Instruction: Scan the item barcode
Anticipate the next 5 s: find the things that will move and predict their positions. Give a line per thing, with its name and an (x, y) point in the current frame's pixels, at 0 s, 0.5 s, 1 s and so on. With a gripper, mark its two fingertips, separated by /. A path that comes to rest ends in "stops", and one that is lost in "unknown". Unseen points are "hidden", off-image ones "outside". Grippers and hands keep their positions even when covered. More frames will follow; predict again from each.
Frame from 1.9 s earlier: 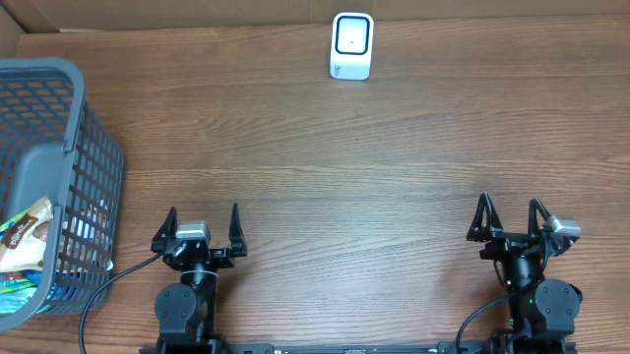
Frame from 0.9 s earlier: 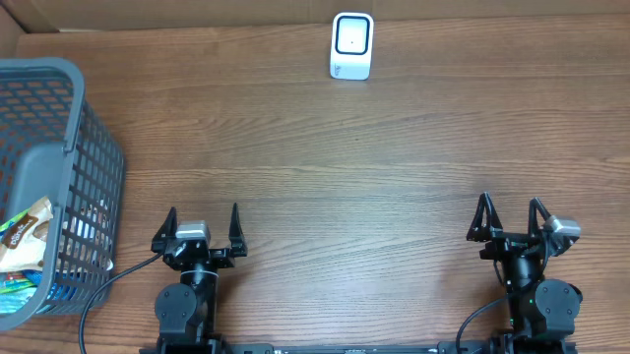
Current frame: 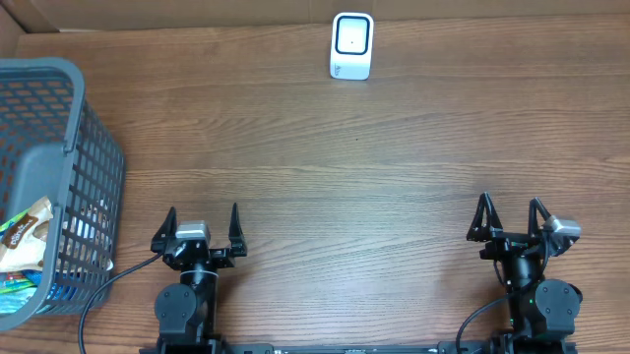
robot's left gripper: (177, 209)/(230, 206) (176, 205)/(230, 203) (179, 193)/(235, 196) (182, 110)/(241, 125) (185, 52)/(247, 73) (98, 110)/(161, 91) outside outside/(13, 207) (31, 274)/(50, 226) (52, 276)/(65, 236) (54, 249)/(58, 239)
robot's right gripper: (483, 195)/(531, 200) (483, 195)/(531, 200) (480, 195)/(528, 199) (479, 196)/(526, 198) (479, 195)/(526, 197) (476, 196)/(523, 197) (474, 197)/(521, 196) stops

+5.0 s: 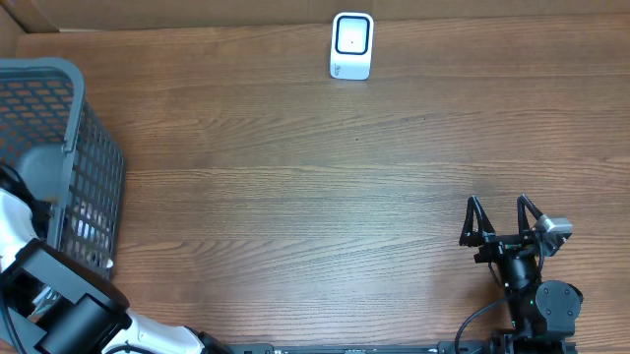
beige and clear snack bag: hidden (34, 164) (67, 99) (227, 97) (272, 165) (284, 177) stops
robot's left gripper: (54, 249)/(58, 239) (12, 183)/(16, 172) (11, 76)/(18, 67) (240, 93)/(248, 92) (274, 164)/(281, 164) (252, 131)/(297, 133) (39, 110)/(101, 71) outside (23, 255)/(45, 209) (35, 279)/(55, 237) (57, 262)/(58, 260)

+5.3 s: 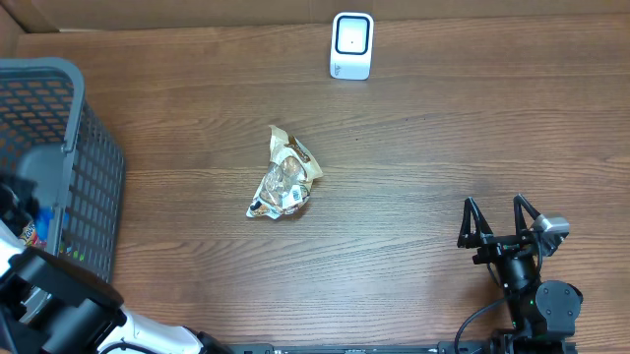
blue cookie packet: (31, 218) (118, 106) (193, 113) (247, 183) stops
green Haribo candy bag: (24, 248) (24, 249) (24, 250) (24, 250) (24, 250) (24, 250) (24, 250) (24, 250) (24, 250) hidden (89, 89)
robot's left gripper: (33, 213)/(33, 213) (77, 85)/(77, 85) (237, 145)/(238, 145) (235, 179)/(256, 177) (138, 101)/(163, 92) outside outside/(20, 200) (29, 272)/(62, 235) (53, 260)/(54, 258) (40, 208)/(40, 207) (81, 96)/(81, 96)

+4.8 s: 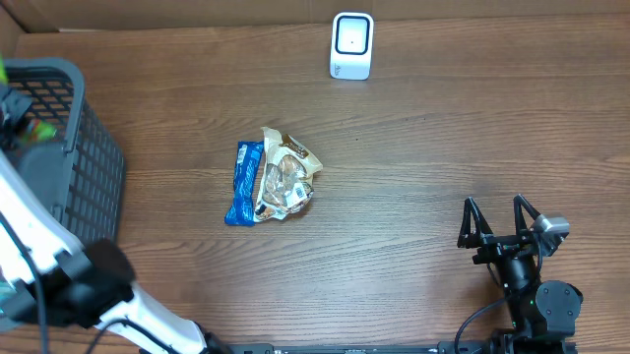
green Haribo candy bag: (18, 106) (195, 64) (330, 141) (362, 176) (352, 197) stops
grey plastic basket: (49, 192) (49, 192) (49, 192) (49, 192) (49, 192) (49, 192) (49, 194) (51, 203) stops
robot's left gripper: (19, 124)/(19, 124) (196, 111)/(196, 111) (320, 168)/(320, 168) (331, 195)/(358, 198) (259, 86)/(298, 84) (30, 155)/(69, 122) outside/(10, 199) (8, 319)/(21, 264) (15, 323)/(29, 274) (18, 319)/(28, 287) (28, 276)/(28, 275)

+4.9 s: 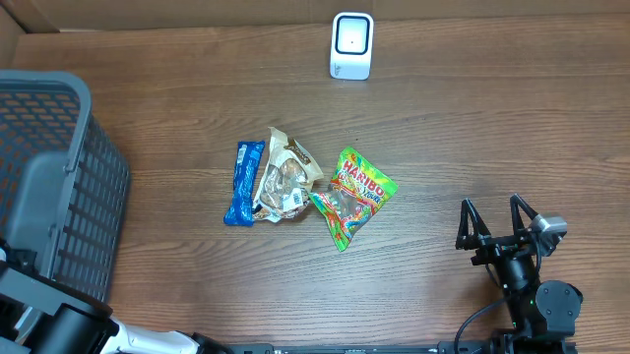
light teal packet: hidden (37, 191) (59, 79) (279, 124) (356, 195) (394, 229) stops
robot's left gripper: (23, 291)/(23, 291) (25, 191)/(25, 191) (64, 84)/(64, 84) (293, 123)/(294, 123) (356, 192)/(361, 193) (364, 138)/(383, 144) (330, 87)/(362, 98) (318, 80)/(357, 90) (315, 81)/(356, 92) (310, 79)/(351, 90) (309, 79)/(350, 90)
robot's right gripper: (465, 201)/(511, 196) (465, 201)/(511, 196) (465, 201)/(511, 196) (465, 201)/(511, 196) (465, 200)/(511, 196) (449, 208)/(492, 203) (430, 188)/(468, 187) (411, 191)/(439, 200) (386, 203)/(415, 202) (393, 214)/(416, 213) (413, 214)/(414, 214)

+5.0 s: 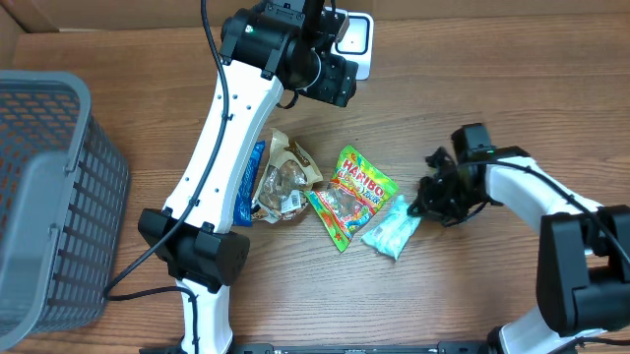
light teal packet: (393, 228) (433, 209) (447, 206) (444, 199) (443, 190) (443, 188) (444, 186) (444, 172) (444, 152) hidden hidden
robot's left gripper: (309, 79)/(350, 90) (308, 79)/(349, 89) (308, 80)/(349, 89) (307, 81)/(349, 91) (307, 81)/(349, 91) (306, 81)/(350, 91) (301, 79)/(346, 90) (298, 77)/(344, 88) (283, 68)/(325, 74) (218, 38)/(277, 37) (169, 40)/(232, 36)
robot's right gripper: (413, 214)/(414, 214) (462, 179)/(484, 206) (450, 185)/(474, 201) (449, 200)/(458, 209) (451, 167)/(472, 195) (456, 152)/(494, 156) (450, 176)/(479, 178) (449, 171)/(463, 175) (453, 151)/(454, 151) (446, 67)/(448, 68) outside

